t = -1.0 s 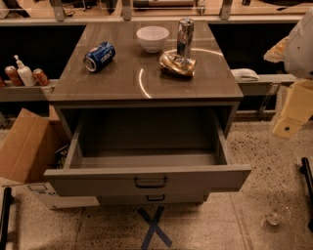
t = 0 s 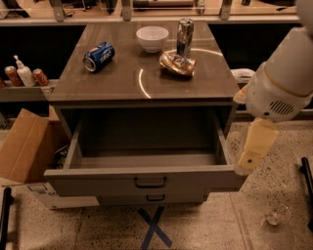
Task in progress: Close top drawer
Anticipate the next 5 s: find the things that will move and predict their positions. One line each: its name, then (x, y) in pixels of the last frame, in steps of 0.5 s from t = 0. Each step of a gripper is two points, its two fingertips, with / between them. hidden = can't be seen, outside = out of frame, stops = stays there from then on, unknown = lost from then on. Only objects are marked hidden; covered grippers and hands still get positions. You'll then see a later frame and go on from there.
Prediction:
gray drawer with black handle: (148, 152) (148, 152) (148, 152) (148, 152) (148, 152) (148, 152) (148, 152) (148, 148) (148, 144) (148, 138) (148, 133)
robot gripper with yellow fingers: (241, 172)/(234, 99) (220, 188)/(218, 136) (208, 192)/(210, 165) (205, 198)/(207, 179) (204, 199)/(206, 182) (206, 198)/(208, 182) (212, 195)/(213, 180) (213, 187)/(215, 172) (210, 179)/(212, 165) (206, 171)/(208, 157) (205, 164)/(207, 150)

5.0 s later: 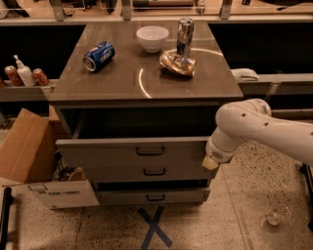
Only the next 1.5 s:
gray drawer with black handle: (148, 133) (148, 128) (148, 124) (148, 124)
robot gripper with yellow fingers: (205, 164)/(207, 150) (206, 158)/(208, 145) (205, 151)/(207, 138) (205, 149)/(207, 137)

